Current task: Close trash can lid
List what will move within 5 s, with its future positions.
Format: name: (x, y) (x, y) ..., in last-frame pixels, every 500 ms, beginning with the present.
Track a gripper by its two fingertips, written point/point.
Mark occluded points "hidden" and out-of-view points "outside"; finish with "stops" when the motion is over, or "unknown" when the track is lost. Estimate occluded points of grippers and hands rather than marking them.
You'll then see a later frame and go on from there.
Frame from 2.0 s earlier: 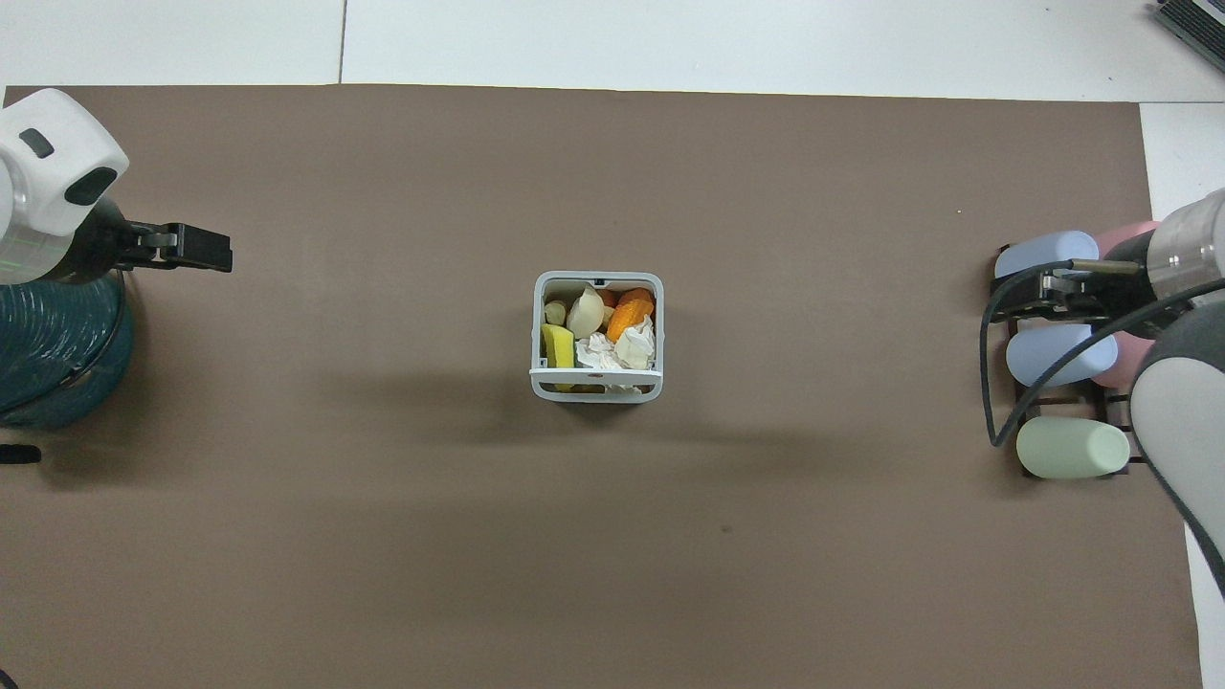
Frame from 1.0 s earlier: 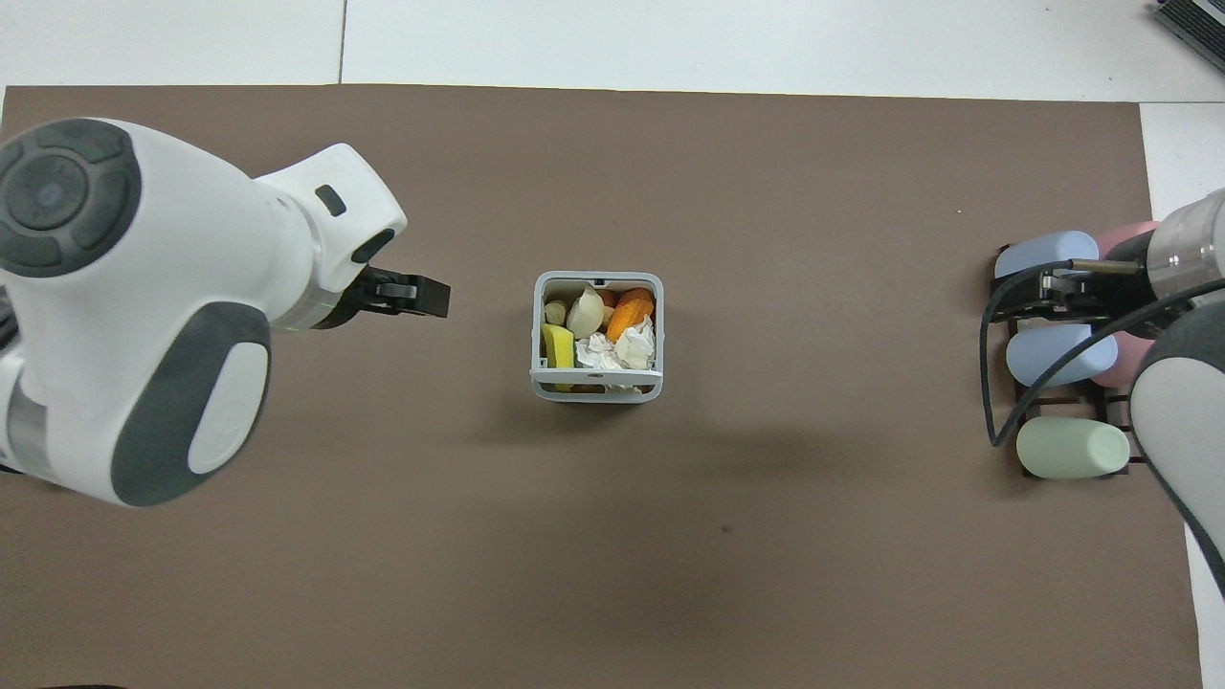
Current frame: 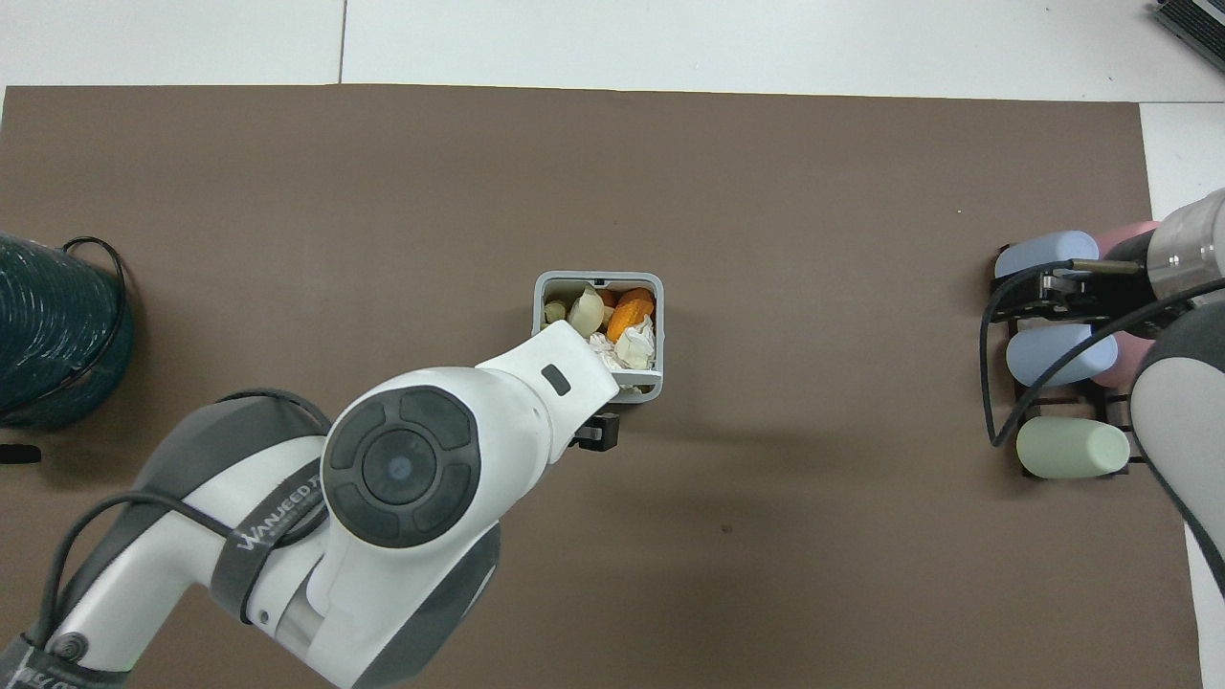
white trash can lid: (597, 381) (597, 381) (597, 376) (597, 360) (597, 350) (597, 345) (597, 340) stops
left gripper: (614, 429)/(611, 440) (645, 405)/(639, 418) (646, 382)/(639, 395) (638, 343)/(634, 358) (631, 326)/(628, 340) (624, 314)/(624, 327) (627, 314)/(627, 327) (636, 310)/(637, 321) (636, 308)/(637, 320) (631, 305)/(635, 318) (624, 298)/(630, 315)

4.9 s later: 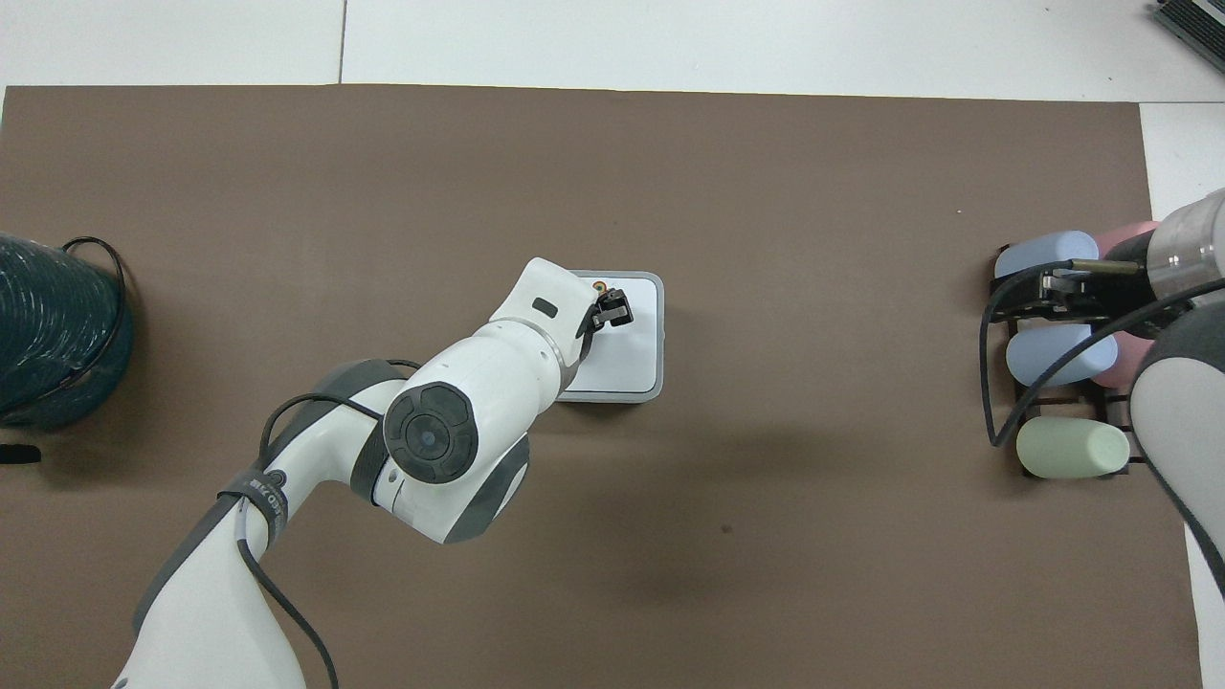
left gripper: (624, 299)/(630, 316) (626, 293)/(632, 310) (624, 293)/(630, 308) (624, 293)/(630, 308) (624, 291)/(630, 306) (603, 263)/(609, 278) (469, 217)/(471, 235) (289, 207)/(288, 230) (170, 222)/(172, 248) (203, 217)/(205, 235) (203, 211)/(205, 230)

